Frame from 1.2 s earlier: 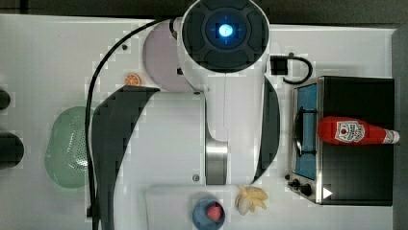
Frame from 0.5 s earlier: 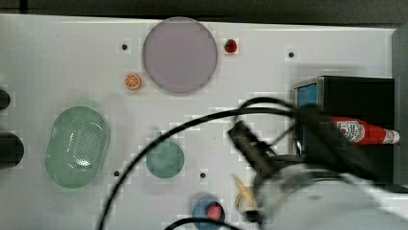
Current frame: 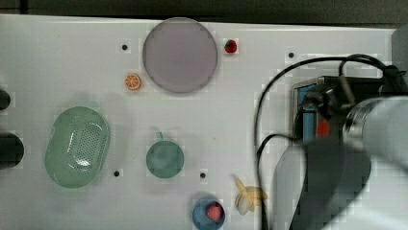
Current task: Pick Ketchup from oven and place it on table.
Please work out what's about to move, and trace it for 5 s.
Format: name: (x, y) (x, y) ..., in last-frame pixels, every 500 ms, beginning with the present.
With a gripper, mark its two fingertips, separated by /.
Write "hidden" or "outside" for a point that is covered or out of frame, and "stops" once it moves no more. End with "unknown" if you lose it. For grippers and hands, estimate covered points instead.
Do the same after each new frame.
red ketchup bottle: (356, 132) (356, 132) (356, 132) (356, 128) (357, 117) (358, 106) (327, 83) (271, 54) hidden (217, 107) (218, 120)
gripper: (333, 144)/(313, 104) (364, 146)/(352, 111) (382, 143)/(380, 109) (357, 150)/(356, 118) (354, 140)/(354, 117) (361, 137)/(355, 112) (346, 106)/(328, 82) (252, 86)/(226, 72) (209, 111)/(187, 102) (219, 126)/(200, 116) (227, 138)/(208, 128)

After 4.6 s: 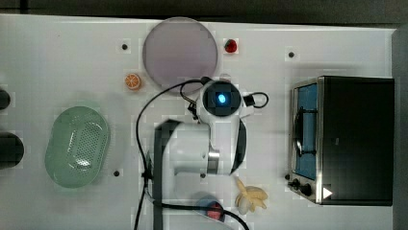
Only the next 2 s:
red ketchup bottle: (217, 107) (218, 122) (219, 132) hidden (219, 132)
gripper: (221, 126)/(202, 116) (227, 141)/(207, 131) (231, 139)/(208, 123) (246, 102)/(216, 72) (266, 120)/(229, 80)

